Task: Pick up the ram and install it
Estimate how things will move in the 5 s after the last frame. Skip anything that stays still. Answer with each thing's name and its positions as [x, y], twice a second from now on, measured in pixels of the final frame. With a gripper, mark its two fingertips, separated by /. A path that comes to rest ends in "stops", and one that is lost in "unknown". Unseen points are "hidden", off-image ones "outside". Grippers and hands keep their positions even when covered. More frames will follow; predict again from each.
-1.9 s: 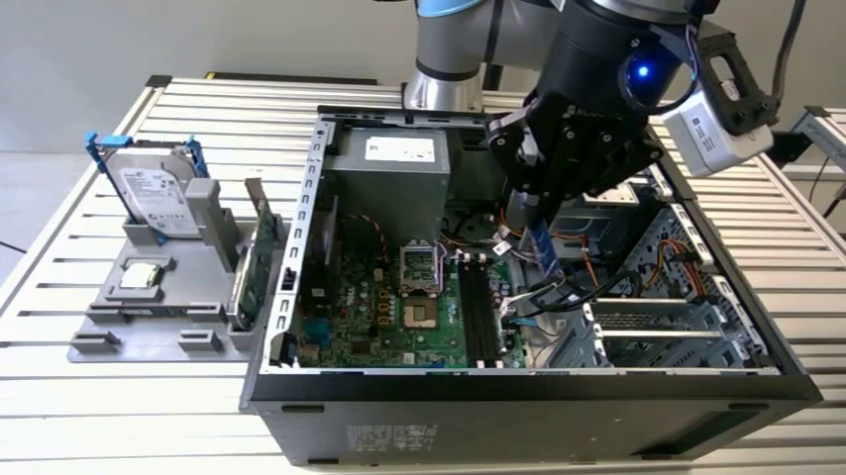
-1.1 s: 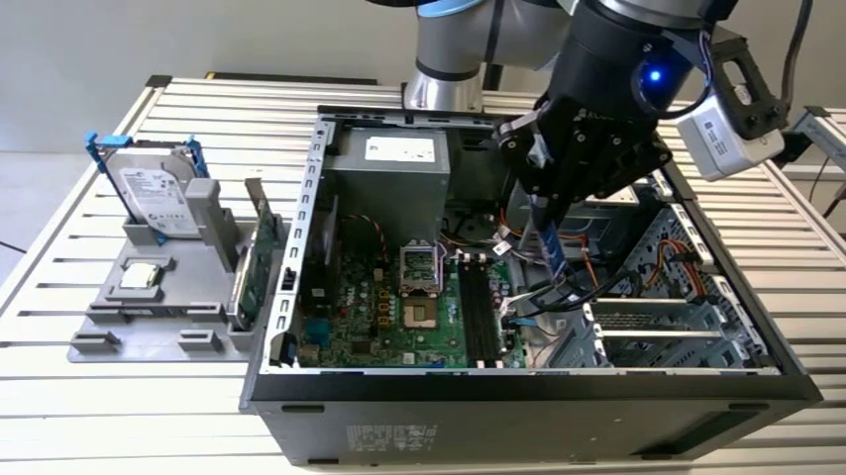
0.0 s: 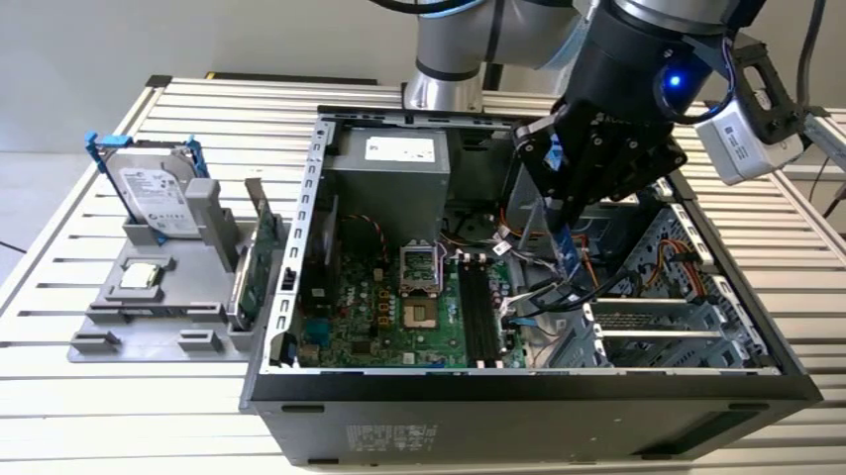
blue RAM stick: [566, 249] [567, 251] [568, 254] [569, 256] [570, 257] [569, 259] [569, 261] [567, 263] stops
gripper: [557, 224]/[557, 224] [562, 225]/[562, 225] [563, 227]/[563, 227] [562, 229]/[562, 229] [561, 231]/[561, 231] [560, 233]/[560, 233] [560, 236]/[560, 236] [559, 238]/[559, 238] stops

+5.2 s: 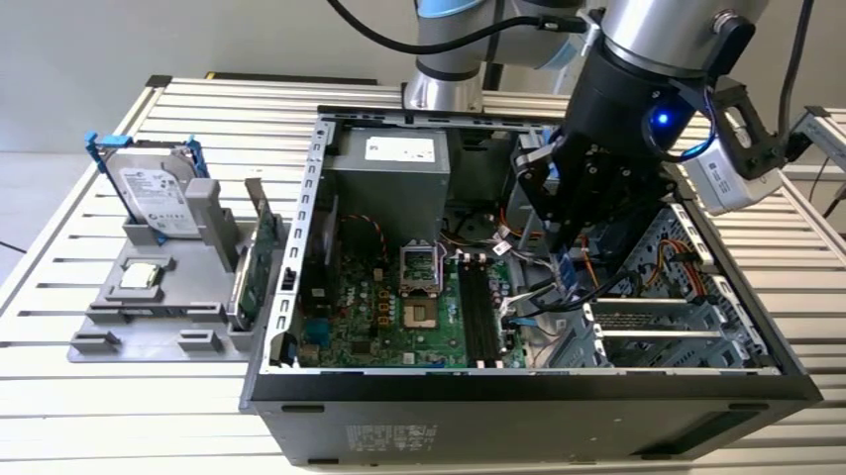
blue RAM stick: [563, 268] [562, 270] [561, 272] [560, 274] [559, 276] [557, 278] [556, 280] [556, 282] [554, 285] stops
gripper: [557, 244]/[557, 244] [556, 247]/[556, 247] [555, 249]/[555, 249] [553, 251]/[553, 251] [552, 254]/[552, 254] [551, 256]/[551, 256] [550, 259]/[550, 259] [549, 261]/[549, 261] [548, 264]/[548, 264] stops

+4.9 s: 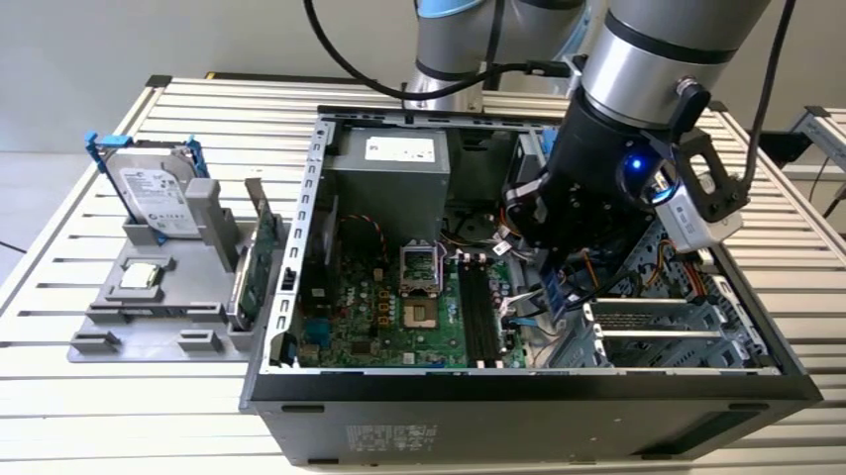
blue RAM stick: [553, 289] [552, 290] [551, 292] [549, 294] [549, 295] [548, 296] [547, 296] [543, 298] [537, 300] [532, 302] [528, 304]
gripper: [546, 268]/[546, 268] [545, 270]/[545, 270] [544, 272]/[544, 272] [544, 274]/[544, 274] [543, 275]/[543, 275] [543, 275]/[543, 275] [542, 276]/[542, 276] [539, 278]/[539, 278] [534, 280]/[534, 280] [529, 282]/[529, 282] [525, 284]/[525, 284]

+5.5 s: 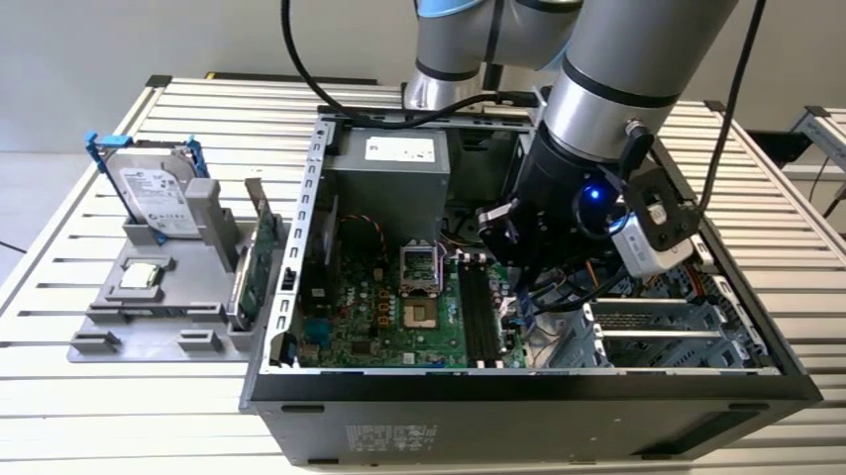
blue RAM stick: [525, 305] [522, 308] [519, 310] [517, 313] [514, 316] [511, 318] [508, 319] [505, 321] [503, 322] stops
gripper: [521, 284]/[521, 284] [520, 285]/[520, 285] [518, 286]/[518, 286] [515, 291]/[515, 291] [512, 296]/[512, 296] [511, 298]/[511, 298] [507, 300]/[507, 300] [504, 303]/[504, 303] [501, 305]/[501, 305] stops

